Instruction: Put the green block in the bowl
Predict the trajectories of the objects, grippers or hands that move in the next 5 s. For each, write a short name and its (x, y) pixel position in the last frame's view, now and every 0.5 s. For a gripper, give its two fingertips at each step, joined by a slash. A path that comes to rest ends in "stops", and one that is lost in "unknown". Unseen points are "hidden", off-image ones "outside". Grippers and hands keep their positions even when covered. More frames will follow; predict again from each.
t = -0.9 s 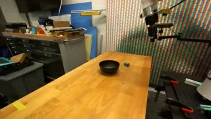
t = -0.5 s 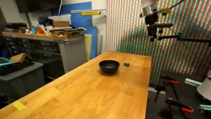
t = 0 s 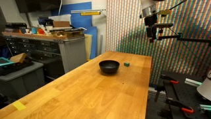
green block: (127, 64) (127, 64) (127, 64) (127, 64) (127, 64) (127, 64) (126, 64) (125, 63) (122, 59) (115, 55) (110, 55)
gripper: (154, 39)/(152, 42) (146, 47)/(141, 51) (136, 53)/(131, 57) (132, 56)/(127, 60) (131, 59)/(125, 62) (130, 62)/(125, 65) (128, 65)/(126, 66) (128, 63)/(126, 65) (125, 59)/(123, 60) (118, 54)/(116, 55) (113, 54)/(111, 56)

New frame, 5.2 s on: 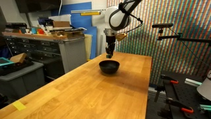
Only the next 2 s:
green block: (109, 56) (108, 63) (110, 68) stops
gripper: (112, 56)/(110, 57) (111, 62)/(109, 64) (112, 67)/(111, 70) (112, 62)/(109, 67) (114, 55)/(110, 59)

